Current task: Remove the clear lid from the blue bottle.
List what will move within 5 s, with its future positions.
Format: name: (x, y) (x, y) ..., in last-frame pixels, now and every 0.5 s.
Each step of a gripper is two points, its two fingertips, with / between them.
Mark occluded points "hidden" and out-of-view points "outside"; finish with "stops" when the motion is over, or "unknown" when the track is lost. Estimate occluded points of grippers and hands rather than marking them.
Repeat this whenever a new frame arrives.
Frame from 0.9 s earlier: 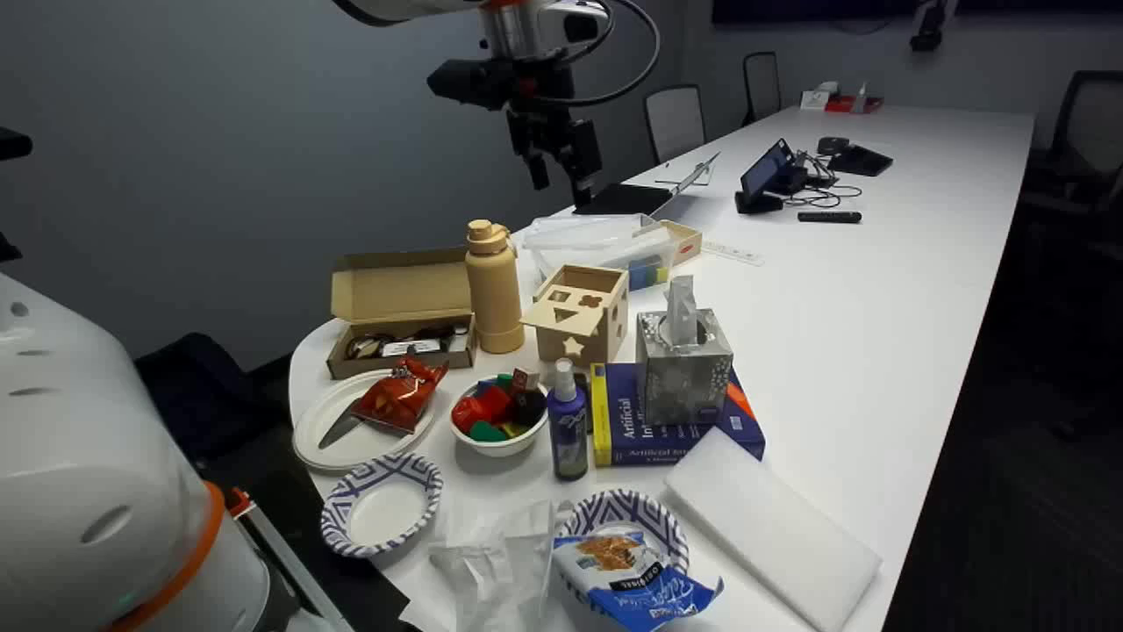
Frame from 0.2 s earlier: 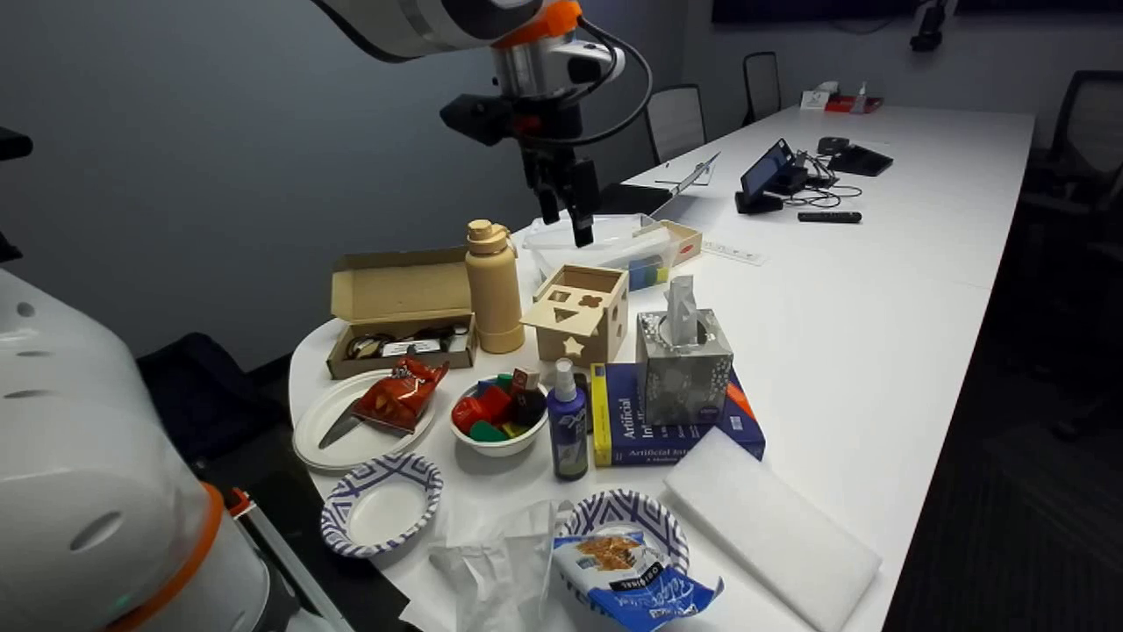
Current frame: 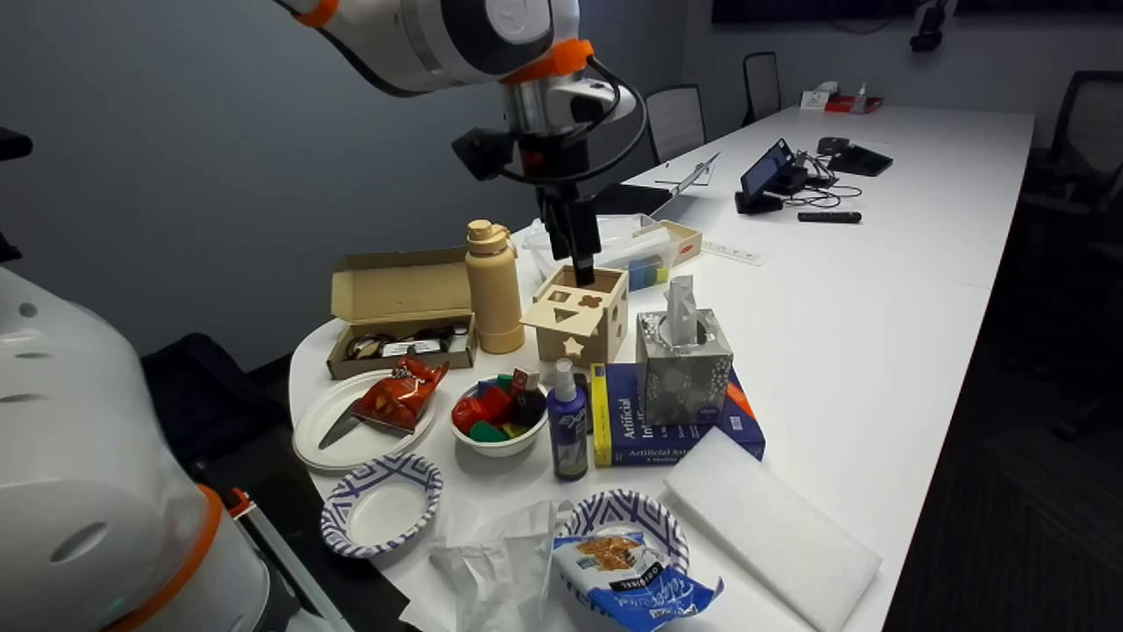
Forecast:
clear plastic lid: (563, 374) (563, 374) (563, 374) (563, 374) (563, 374) (562, 374) (564, 369) (570, 358) (576, 346) (578, 338) (590, 366)
gripper: (587, 284)/(564, 261) (560, 361)/(560, 328) (546, 384)/(554, 347) (555, 386)/(566, 344) (556, 389)/(568, 346) (560, 383)/(566, 364) (562, 378)/(565, 366) (569, 365)/(571, 354) (576, 350)/(578, 340) (582, 337)/(584, 327) (582, 357)/(583, 347)

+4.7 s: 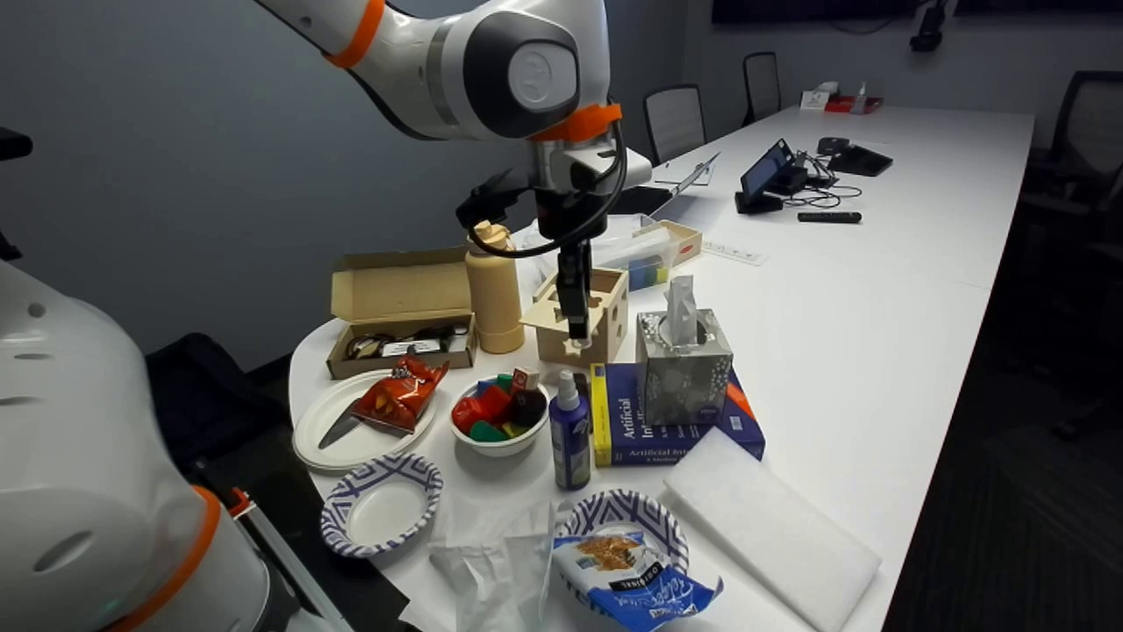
clear plastic lid: (579, 335) (595, 381) (611, 428) (609, 454) (600, 462) (596, 465) (595, 466) (596, 470) (600, 477) (607, 479) (611, 481)
gripper: (581, 337)/(582, 327) (589, 373)/(590, 363) (618, 425)/(623, 412) (606, 458)/(612, 446) (598, 461)/(604, 449) (593, 470)/(613, 437) (591, 466)/(616, 423) (596, 475)/(620, 431) (602, 482)/(622, 436) (611, 485)/(629, 438) (619, 489)/(635, 440)

